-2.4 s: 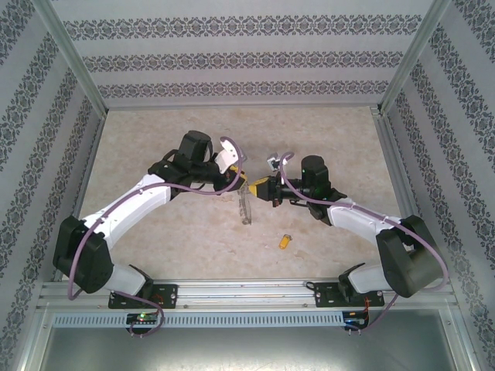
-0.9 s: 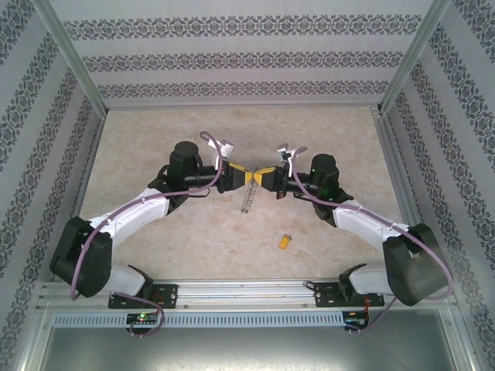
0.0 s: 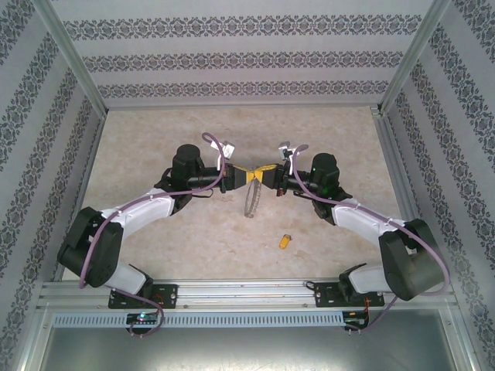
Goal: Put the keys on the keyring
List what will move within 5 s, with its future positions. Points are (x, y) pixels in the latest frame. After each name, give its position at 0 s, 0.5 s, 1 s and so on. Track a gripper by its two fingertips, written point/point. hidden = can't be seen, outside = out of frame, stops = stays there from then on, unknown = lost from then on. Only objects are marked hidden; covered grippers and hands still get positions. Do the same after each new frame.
large metal keyring with small rings: (253, 194) (256, 189) (251, 199) (252, 196) (249, 194) (248, 201) (250, 201) (251, 203) (251, 204) (251, 203) (248, 198)
robot's left gripper: (253, 175)/(254, 176) (253, 175)/(253, 175) (252, 178)/(252, 178) (248, 180)/(248, 180) (247, 178)/(247, 178) (249, 183)/(249, 184) stops
robot's right gripper: (255, 172)/(256, 172) (256, 171)/(256, 171) (261, 171)/(264, 168) (266, 174)/(270, 171) (259, 181)/(263, 178) (258, 185)/(261, 181) (255, 184)/(256, 182) stops

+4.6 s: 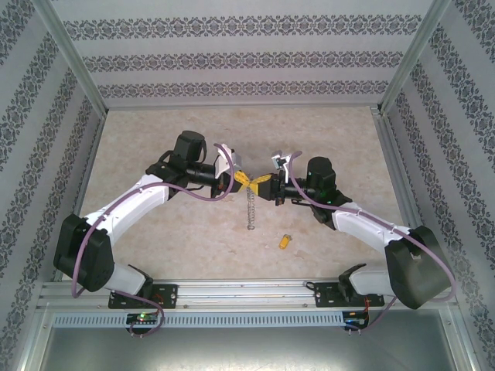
large metal keyring with small rings: (251, 203) (248, 199) (250, 201) (250, 202) (249, 204) (250, 199) (254, 190) (253, 184) (248, 184) (249, 183) (253, 181)
robot's left gripper: (249, 184)/(249, 184) (251, 183)/(251, 184) (252, 184)/(252, 184) (252, 184)/(252, 184) (251, 184)/(251, 184) (247, 171)/(250, 176) (240, 162)/(246, 168) (243, 160)/(247, 165) (247, 160)/(249, 164) stops
robot's right gripper: (250, 186)/(250, 185) (252, 185)/(254, 181) (257, 180)/(260, 174) (252, 185)/(254, 178) (252, 183)/(252, 183) (254, 179)/(254, 178) (255, 176)/(255, 176) (256, 166)/(256, 165) (254, 162)/(254, 162) stops

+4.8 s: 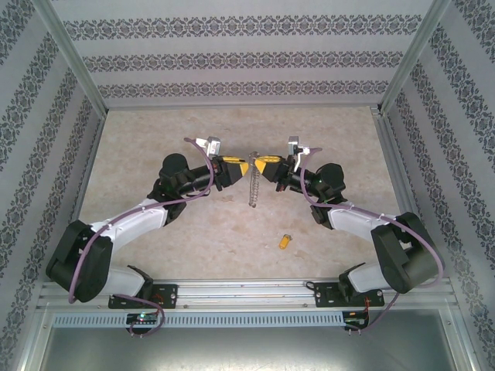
large metal keyring with small rings: (254, 180) (250, 182) (249, 182) (251, 183) (252, 185) (250, 190) (248, 193) (245, 195) stops
robot's left gripper: (245, 162)/(248, 165) (248, 162)/(250, 164) (249, 163)/(251, 165) (251, 164)/(253, 166) (252, 163)/(252, 163) (251, 171)/(251, 171) (245, 179)/(245, 179) (245, 179)/(245, 179) (243, 181)/(243, 181) stops
robot's right gripper: (256, 161)/(257, 161) (255, 162)/(255, 162) (255, 162)/(255, 162) (255, 162)/(255, 161) (255, 161)/(256, 161) (274, 163)/(278, 158) (282, 184)/(288, 181) (285, 198)/(293, 196) (291, 207)/(302, 209) (289, 227)/(300, 230) (284, 237)/(295, 240)

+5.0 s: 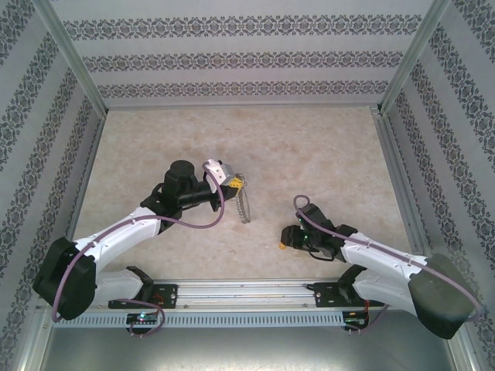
key with yellow tag: (285, 241) (280, 240) (280, 240) (280, 240) (280, 240) (279, 240) (278, 240) hidden (277, 236) stops
robot's right gripper: (284, 237)/(295, 240) (275, 226)/(284, 228) (281, 228)/(289, 230) (281, 234)/(287, 236) (278, 233)/(284, 234) (276, 232)/(285, 232) (271, 238)/(281, 236) (275, 237)/(281, 236) (277, 226)/(282, 225) (271, 227)/(280, 227) (271, 228)/(279, 228)

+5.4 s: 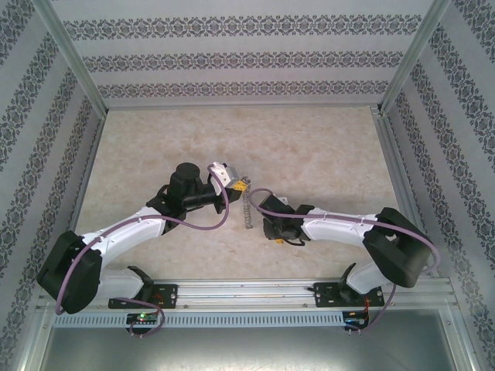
robot's right gripper: (270, 229)/(277, 228) (275, 227)/(275, 227) (276, 225)/(276, 225) (282, 224)/(282, 224) (286, 223)/(286, 223) (282, 226)/(282, 226) (282, 223)/(288, 224) (281, 228)/(288, 229) stops

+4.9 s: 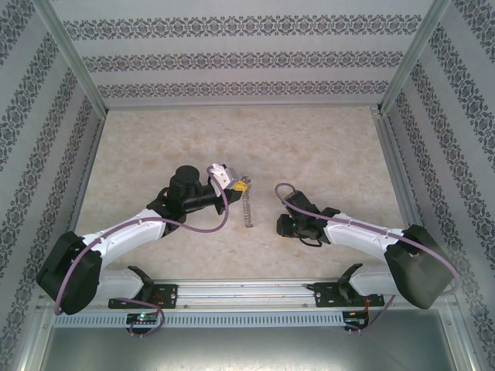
key with yellow tag: hidden hidden hidden hidden (279, 201) (268, 199) (260, 198) (258, 196) stops
robot's right gripper: (281, 227)/(287, 228) (280, 228)/(286, 228) (281, 228)/(284, 228) (283, 217)/(283, 217) (281, 195)/(281, 195) (273, 192)/(273, 192) (260, 194)/(260, 193) (258, 190)/(259, 190) (257, 189)/(257, 189) (256, 187)/(256, 187) (263, 190)/(263, 189)

